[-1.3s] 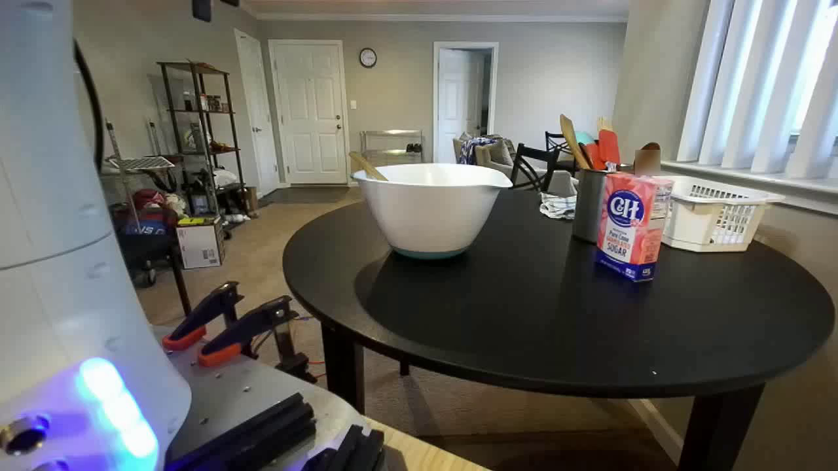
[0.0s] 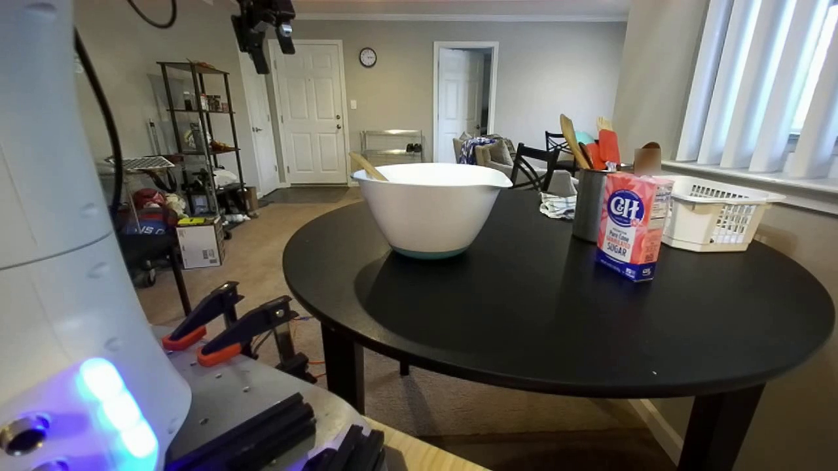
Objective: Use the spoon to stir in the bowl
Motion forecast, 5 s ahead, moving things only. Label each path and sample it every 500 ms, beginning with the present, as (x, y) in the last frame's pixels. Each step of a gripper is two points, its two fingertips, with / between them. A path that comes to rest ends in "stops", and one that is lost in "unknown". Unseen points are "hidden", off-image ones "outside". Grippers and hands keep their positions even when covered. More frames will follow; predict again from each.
wooden spoon: (395, 190) (395, 190) (395, 190) (395, 190) (395, 190) (395, 190) (395, 190) (395, 190) (398, 186) (404, 178) (406, 177)
gripper: (289, 54)/(266, 73) (326, 89)/(308, 115) (351, 113)/(334, 139) (350, 129)/(328, 156) (365, 130)/(342, 160) (372, 133)/(350, 163) (369, 129)/(349, 161) (379, 134)/(360, 167) (383, 141)/(368, 166) (389, 150)/(384, 159) (389, 154)/(386, 158)

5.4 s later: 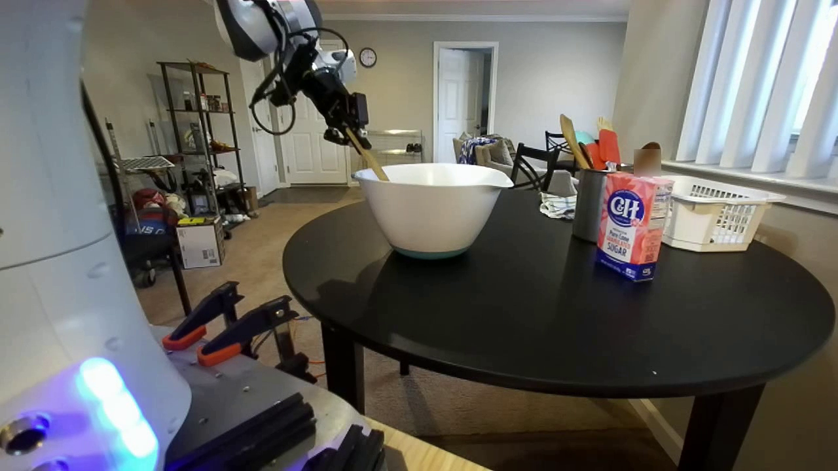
wooden spoon: (384, 177) (367, 162) (358, 153) (365, 154) (366, 153) (373, 159) (381, 166) (388, 172) (390, 175) (397, 174) (412, 173)
white mixing bowl: (431, 209) (420, 212) (412, 214) stops
gripper: (369, 149)/(366, 153) (350, 111)/(348, 114) (351, 102)/(349, 104) (363, 107)/(362, 109) (355, 107)/(354, 108) (366, 111)/(364, 111) (373, 112)/(372, 112) (383, 126)/(383, 126) (384, 127)/(383, 127) (387, 126)/(387, 126) (409, 125)/(410, 125)

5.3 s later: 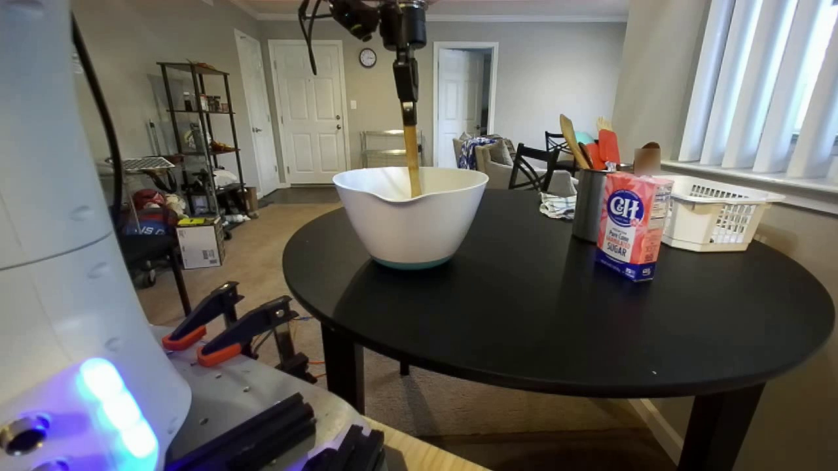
wooden spoon: (414, 173) (418, 172) (405, 174) (386, 177) (378, 176) (395, 175) (416, 173) (401, 175) (387, 177) (377, 178) (378, 176)
gripper: (411, 125)/(412, 125) (414, 125)/(415, 125) (413, 128)/(414, 129) (385, 126)/(387, 127) (380, 127)/(382, 128) (394, 127)/(397, 127) (413, 128)/(415, 128) (405, 129)/(407, 130) (380, 129)/(382, 130) stops

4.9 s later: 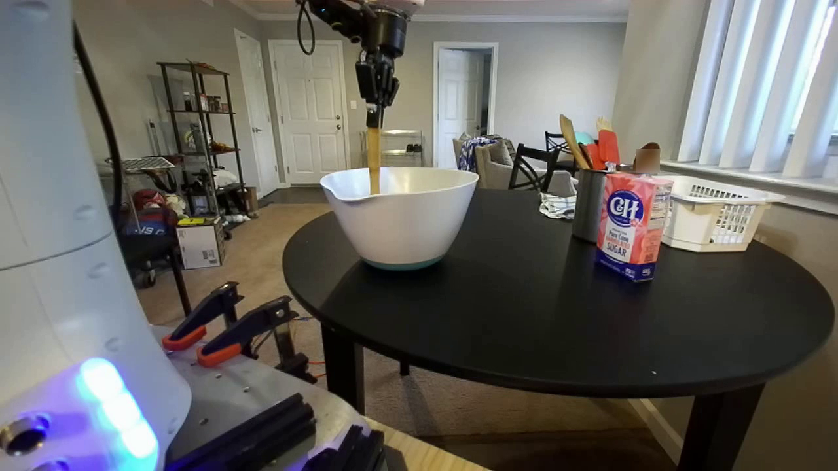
wooden spoon: (375, 177) (387, 174) (396, 172) (400, 170) (401, 170) (393, 169) (384, 169) stops
white mixing bowl: (399, 216) (381, 213) stops
gripper: (373, 127)/(376, 128) (383, 126)/(386, 126) (394, 127)/(396, 127) (403, 127)/(405, 127) (408, 125)/(410, 126) (399, 125)/(400, 126) (391, 123)/(392, 124) (403, 126)/(404, 126) (400, 126)/(402, 126) (391, 124)/(392, 125) (388, 126)/(389, 127)

